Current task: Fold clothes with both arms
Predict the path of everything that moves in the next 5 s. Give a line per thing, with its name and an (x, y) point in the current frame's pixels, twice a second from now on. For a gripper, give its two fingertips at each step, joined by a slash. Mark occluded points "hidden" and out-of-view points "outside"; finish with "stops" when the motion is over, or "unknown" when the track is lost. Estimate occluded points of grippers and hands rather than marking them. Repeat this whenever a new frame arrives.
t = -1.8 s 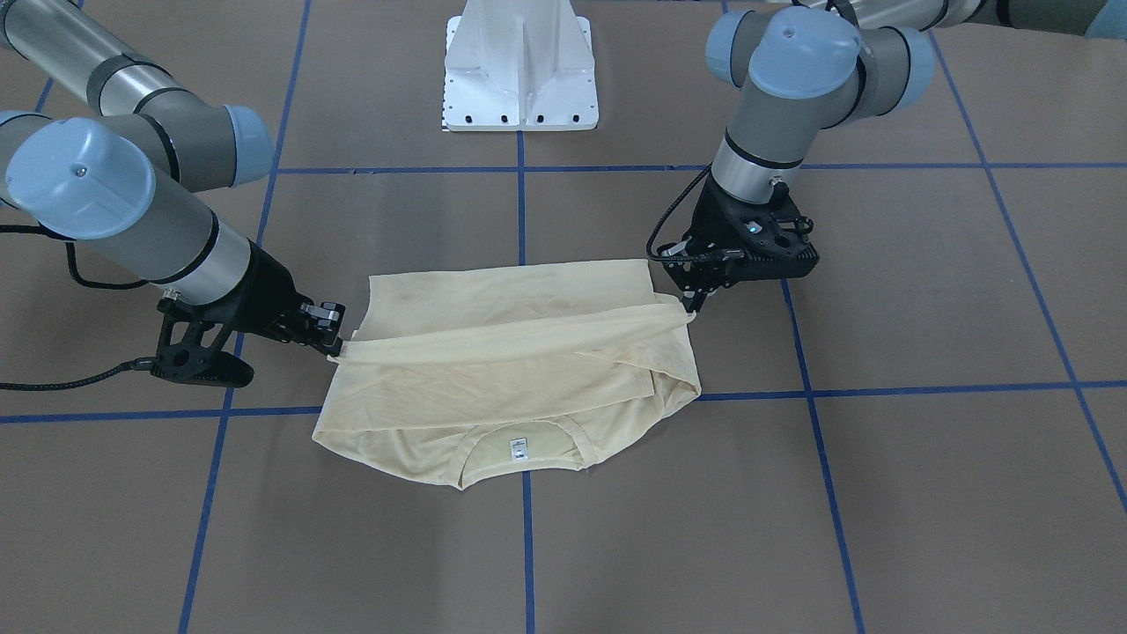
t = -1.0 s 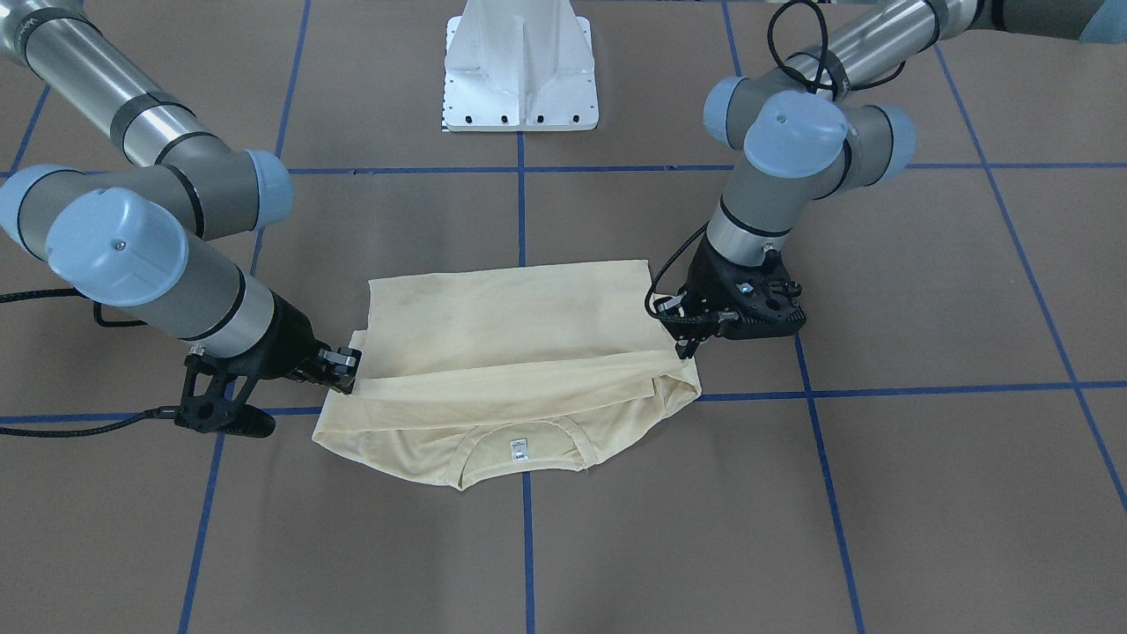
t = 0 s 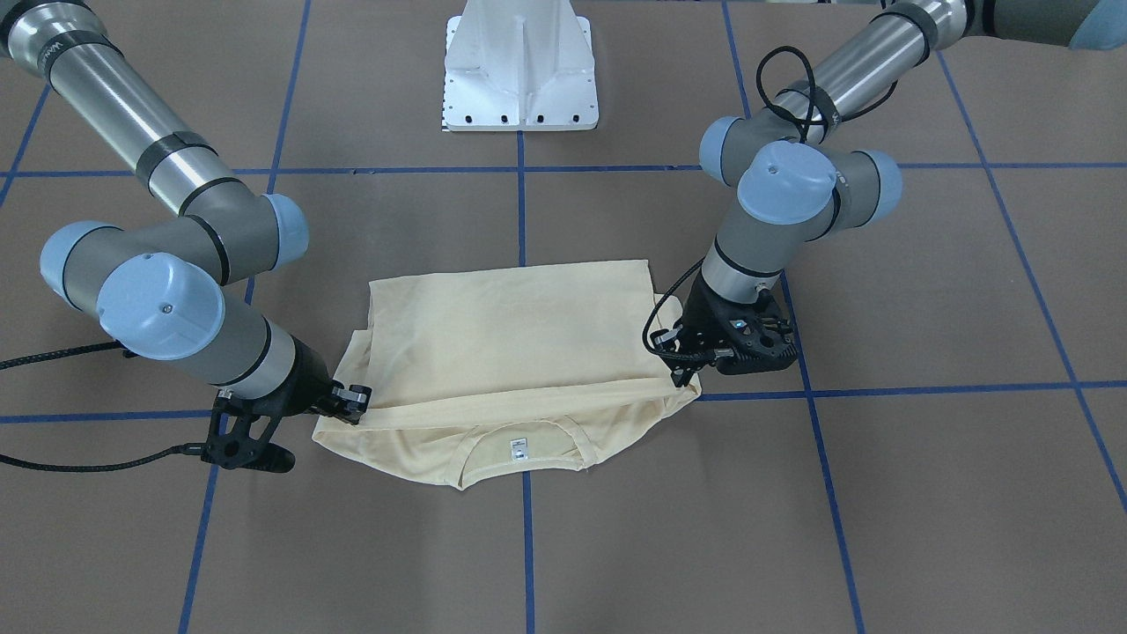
robot's left gripper: (678, 382)/(677, 383) (692, 396)/(691, 396) (700, 403)/(700, 403) (693, 403)/(692, 403) (689, 400)/(688, 400) (709, 395)/(675, 400) (721, 381)/(661, 386) (717, 362)/(656, 365) (713, 346)/(650, 347) stops
robot's right gripper: (357, 417)/(355, 416) (345, 425)/(343, 425) (331, 434)/(329, 434) (345, 424)/(343, 424) (351, 419)/(348, 419) (356, 429)/(320, 426) (357, 405)/(295, 403) (364, 334)/(307, 331) (385, 294)/(331, 290) (396, 288)/(352, 286) (402, 289)/(362, 286)

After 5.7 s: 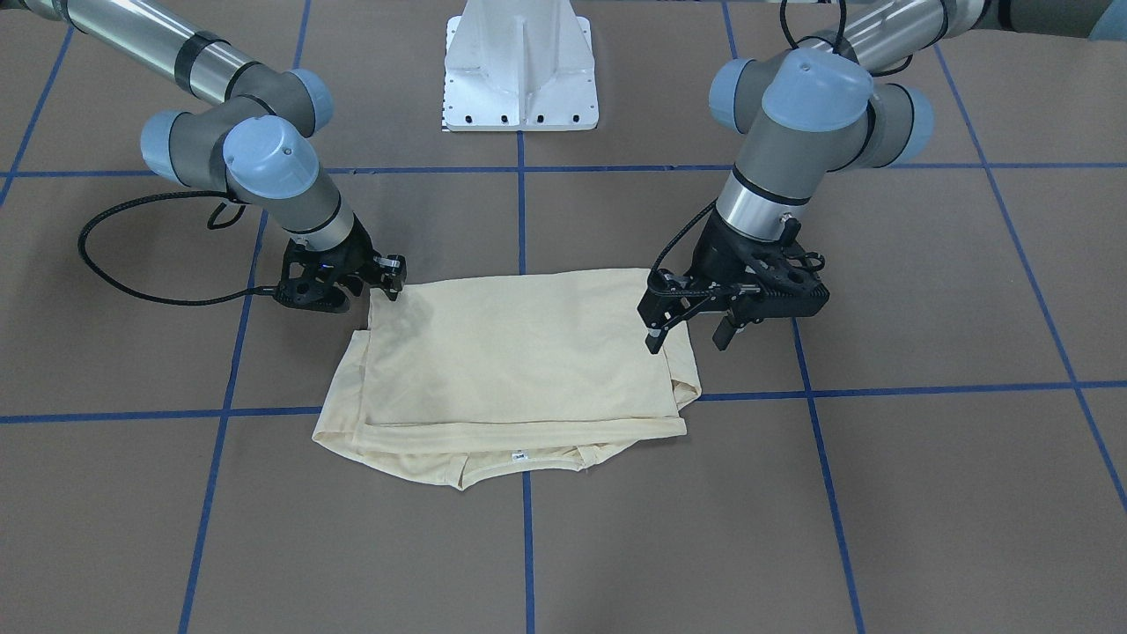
cream T-shirt: (511, 373) (511, 373) (495, 357) (470, 330) (441, 293) (406, 238) (397, 223) stops
robot's left gripper: (714, 347)/(652, 349) (715, 347)/(653, 350) (718, 347)/(657, 350) (719, 346)/(657, 349) (718, 346)/(656, 348) (718, 345)/(656, 347) (719, 342)/(655, 343) (681, 306)/(619, 302) (598, 228)/(544, 229) (573, 196)/(525, 199) (568, 200)/(525, 202)
robot's right gripper: (396, 295)/(359, 291) (382, 293)/(379, 292) (380, 286)/(379, 286) (365, 231)/(364, 231) (330, 171)/(329, 171) (328, 102)/(326, 102) (340, 93)/(328, 91) (381, 141)/(325, 131) (379, 197)/(315, 188) (373, 221)/(305, 217) (373, 223)/(305, 220)

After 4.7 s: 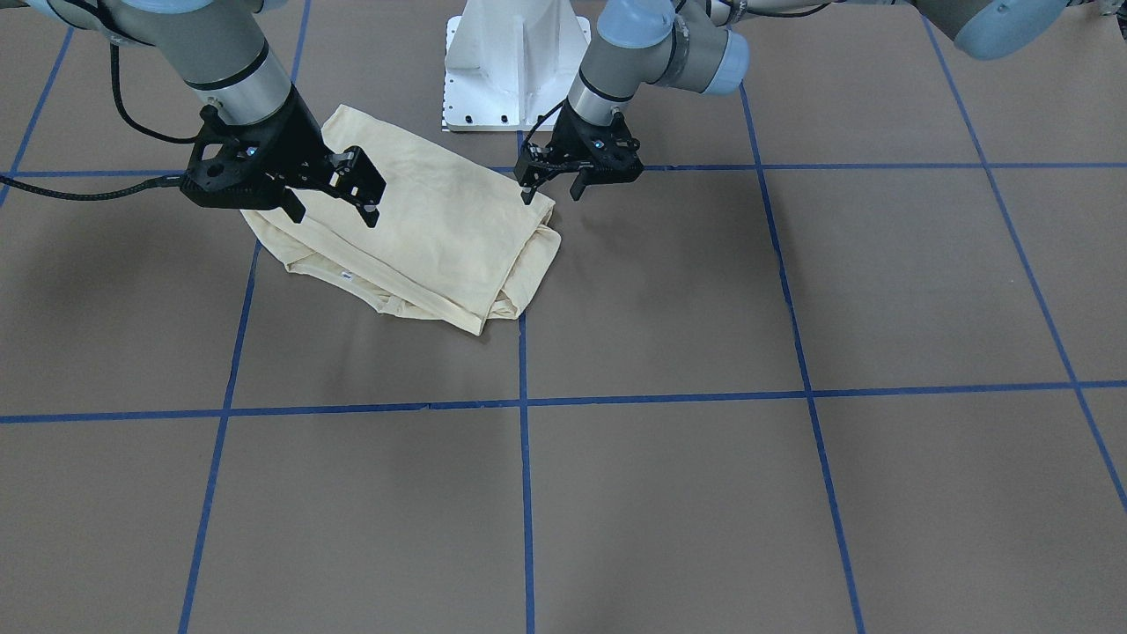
cream T-shirt: (398, 224) (398, 224) (398, 224) (398, 224) (398, 224) (398, 224) (404, 228) (414, 233) (426, 245) (450, 282) (475, 318)
robot's left gripper: (571, 199)/(526, 202) (566, 201)/(525, 204) (565, 204)/(526, 207) (559, 207)/(522, 209) (560, 209)/(523, 212) (552, 210)/(527, 212) (536, 209)/(535, 209) (541, 222)/(540, 222) (552, 259)/(551, 259) (571, 330)/(570, 330) (580, 408)/(578, 409)

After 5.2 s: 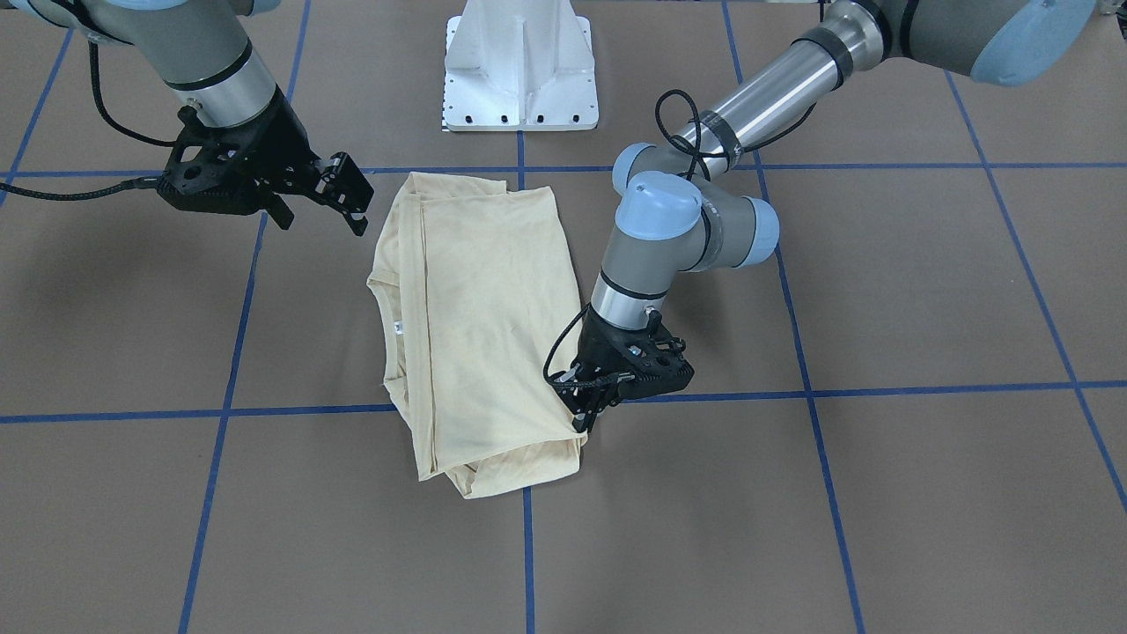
cream T-shirt: (482, 329) (487, 336) (492, 343) stops
robot's left gripper: (581, 428)/(579, 428) (586, 457)/(583, 457) (613, 454)/(570, 458) (669, 385)/(610, 384) (698, 344)/(640, 341) stops
robot's right gripper: (361, 231)/(293, 226) (360, 232)/(291, 227) (365, 233)/(296, 229) (403, 227)/(335, 231) (446, 222)/(386, 238) (466, 220)/(421, 239) (456, 220)/(422, 236) (452, 217)/(429, 228) (448, 216)/(427, 226) (441, 220)/(431, 225) (429, 222)/(429, 223)

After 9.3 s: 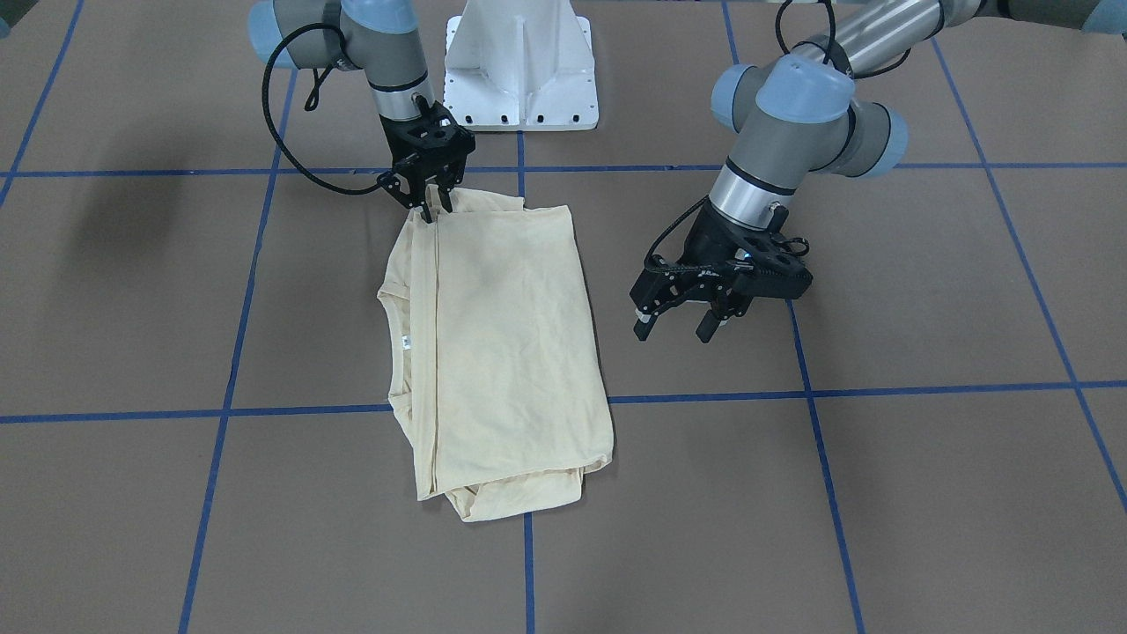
robot's right gripper: (447, 211)/(428, 221) (441, 214)/(423, 224) (438, 216)/(424, 223) (427, 218)/(426, 219) (409, 212)/(409, 212) (399, 208)/(398, 208) (405, 205)/(392, 211) (428, 215)/(377, 234) (430, 225)/(376, 243) (424, 224)/(370, 242) (415, 228)/(361, 245)

